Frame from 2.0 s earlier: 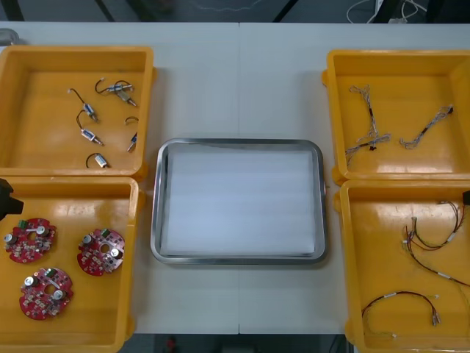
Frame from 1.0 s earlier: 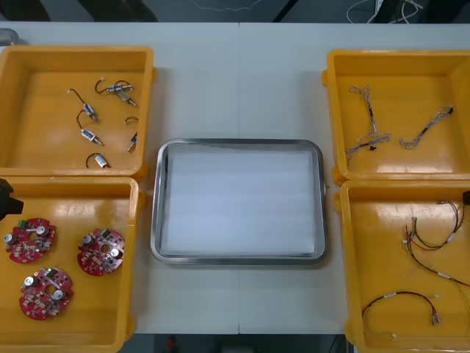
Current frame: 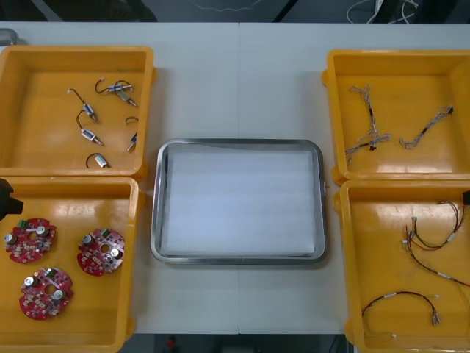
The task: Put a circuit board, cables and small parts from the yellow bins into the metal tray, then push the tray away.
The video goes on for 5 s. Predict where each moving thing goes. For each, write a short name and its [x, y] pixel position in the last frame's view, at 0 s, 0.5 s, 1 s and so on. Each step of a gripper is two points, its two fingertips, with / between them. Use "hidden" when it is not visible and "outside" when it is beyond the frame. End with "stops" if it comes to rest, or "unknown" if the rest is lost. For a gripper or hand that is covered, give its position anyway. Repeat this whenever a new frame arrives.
round red circuit board: [30, 240] [30, 240] [30, 240] [30, 240] [30, 240] [30, 240] [25, 243] [20, 245] [28, 242] [88, 221] [149, 200]
red, black and yellow cable: [439, 229] [439, 229] [439, 229] [439, 229] [439, 229] [439, 229] [440, 229] [440, 229] [443, 230] [452, 233] [462, 236]
left gripper: [12, 190]/[22, 208] [12, 190]/[22, 208] [12, 190]/[22, 208] [16, 200]/[28, 212] [23, 217]/[39, 218] [29, 234]/[50, 224] [25, 238]/[45, 230] [21, 242]/[40, 235] [30, 241]/[49, 236] [92, 220]/[108, 216] [154, 199]/[168, 197]
right gripper: [463, 194]/[465, 203] [463, 194]/[465, 203] [463, 194]/[465, 203] [462, 199]/[466, 210] [461, 207]/[468, 223] [459, 215]/[469, 235] [449, 222]/[463, 242] [438, 228]/[456, 248] [430, 232]/[451, 253] outside outside

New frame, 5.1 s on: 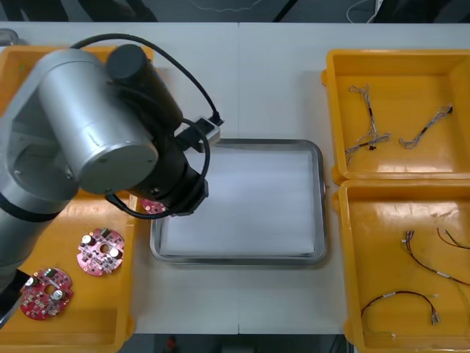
round red circuit board: [161, 196] [183, 211] [194, 218] stops
red, black and yellow cable: [464, 237] [467, 231] [466, 218] [449, 222] [405, 219] [343, 220] [291, 225] [283, 224] [275, 223] [268, 222] [268, 222]
small silver solenoid with black wire: hidden hidden [88, 132] hidden [88, 132] [88, 132] [88, 132] [88, 132] [88, 132] [86, 131] [80, 127]
left gripper: [166, 195]/[180, 193] [188, 210]/[202, 208] [199, 217]/[216, 214] [188, 195]/[212, 190] [146, 152]/[172, 149] [94, 132]/[122, 128] [60, 130]/[86, 124] [68, 133]/[89, 127] [76, 136]/[92, 130] [82, 138]/[93, 132] [76, 134]/[87, 131]
right gripper: outside outside outside [453, 220]/[457, 229] [415, 212]/[419, 221] [354, 212]/[358, 220] [305, 218]/[308, 227] [296, 214]/[299, 225] [287, 209]/[289, 224] [283, 201]/[286, 219] [303, 179]/[307, 200]

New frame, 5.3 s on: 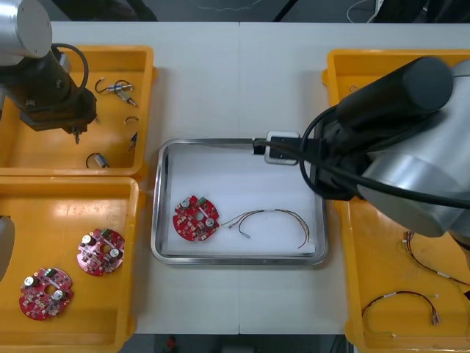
small silver solenoid with black wire: [76, 124] [118, 113] [174, 146] [184, 154] [193, 161] [197, 164] stops
gray twisted cable: hidden hidden [427, 128] [427, 128] [427, 128] [427, 128] [427, 128] [427, 128] [427, 128] [427, 128] [435, 124]
left gripper: [72, 132]/[83, 130] [112, 117]/[123, 117] [167, 150]/[178, 150] [175, 157]/[189, 157] [183, 163]/[199, 163] [167, 149]/[190, 149] [116, 126]/[144, 124] [72, 120]/[102, 116] [64, 114]/[93, 109] [75, 112]/[97, 105] [82, 112]/[93, 109]
right gripper: [314, 165]/[320, 189] [353, 130]/[373, 149] [414, 107]/[435, 122] [424, 108]/[447, 123] [433, 108]/[459, 125] [433, 109]/[457, 127] [423, 119]/[444, 138] [411, 128]/[428, 147] [407, 131]/[421, 148] [411, 134]/[419, 143] [423, 132]/[429, 137]

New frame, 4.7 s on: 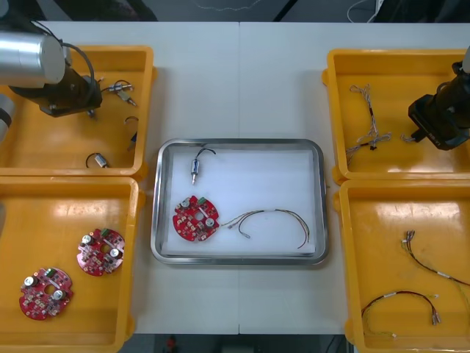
small silver solenoid with black wire: [86, 107] [81, 107] [73, 107] [81, 104] [99, 101] [104, 102] [106, 104] [107, 104] [107, 105] [110, 105] [142, 117]
gray twisted cable: [427, 127] [443, 122] [439, 96] [392, 94] [328, 117] [294, 141] [269, 166] [271, 169] [268, 174] stops
left gripper: [80, 113]/[98, 107] [78, 112]/[89, 109] [68, 111]/[80, 110] [75, 109]/[87, 109] [93, 105]/[104, 105] [98, 106]/[109, 106] [100, 109]/[111, 109] [100, 109]/[111, 109] [101, 110]/[112, 110] [104, 110]/[115, 110] [135, 122]/[146, 123]
right gripper: [413, 136]/[417, 140] [433, 129]/[439, 134] [430, 100]/[436, 106] [385, 96]/[390, 102] [322, 115]/[327, 122] [294, 139]/[298, 147] [275, 165]/[277, 172] [277, 168]/[279, 175] [275, 169]/[278, 179] [281, 165]/[285, 186] [313, 153]/[321, 174]

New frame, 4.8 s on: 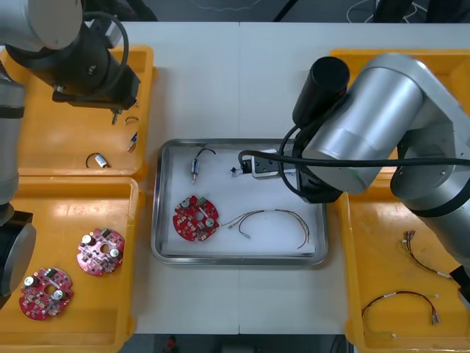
small silver solenoid with black wire: [118, 106] [177, 135] [208, 163] [214, 167] stops
left gripper: [112, 110]/[123, 111] [170, 139]/[181, 140] [201, 166]/[212, 168] [207, 168]/[220, 171] [201, 164]/[224, 168] [163, 132]/[189, 132] [90, 116]/[112, 113] [61, 145]/[78, 152] [32, 174]/[44, 190] [15, 191]/[24, 213] [14, 190]/[24, 211]
right gripper: [296, 167]/[302, 189] [339, 132]/[350, 152] [433, 138]/[451, 157] outside [459, 188]/[460, 196] [423, 189]/[424, 199] [348, 190]/[350, 200] [306, 215]/[308, 227] [264, 239]/[267, 253] [239, 253]/[241, 270] [239, 255]/[240, 271]

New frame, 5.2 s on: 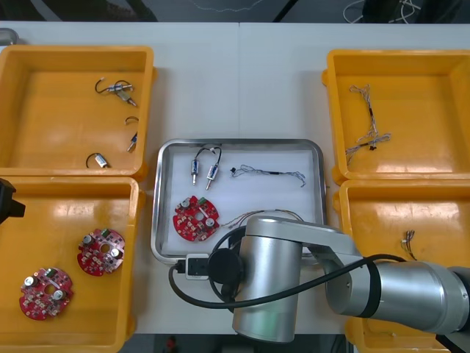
round red circuit board: [195, 218] [195, 221] [197, 211] [201, 187] [205, 163] [203, 144] [201, 126] [204, 107] [207, 96] [208, 91] [209, 90]
red, black and yellow cable: [268, 222] [268, 225] [269, 213] [272, 188] [275, 167] hidden hidden hidden hidden hidden hidden
small silver solenoid with black wire: [197, 164] [197, 166] [198, 157] [201, 136] [204, 116] [202, 99] [201, 83] [203, 65] [206, 54] [209, 50] [210, 49]
small silver solenoid with black wire: [213, 168] [213, 171] [214, 162] [217, 139] [219, 118] [218, 101] [216, 85] [218, 67] [220, 56] [224, 52] [225, 51]
gray twisted cable: [268, 174] [268, 176] [268, 165] [270, 142] [271, 120] [269, 103] [266, 86] [266, 69] [269, 59] [272, 58] [272, 57]
metal tray with white liner: [239, 201] [239, 204] [240, 193] [244, 168] [246, 145] [244, 126] [242, 108] [243, 90] [245, 79] [246, 75] [246, 74]
right gripper: [239, 255]/[240, 271] [239, 261]/[240, 268] [241, 250]/[242, 257] [245, 221]/[245, 229] [247, 194]/[248, 202] [246, 173]/[246, 181] [244, 152]/[245, 160] [243, 132]/[244, 139] [245, 120]/[245, 127] [245, 116]/[245, 124] [245, 114]/[245, 126]

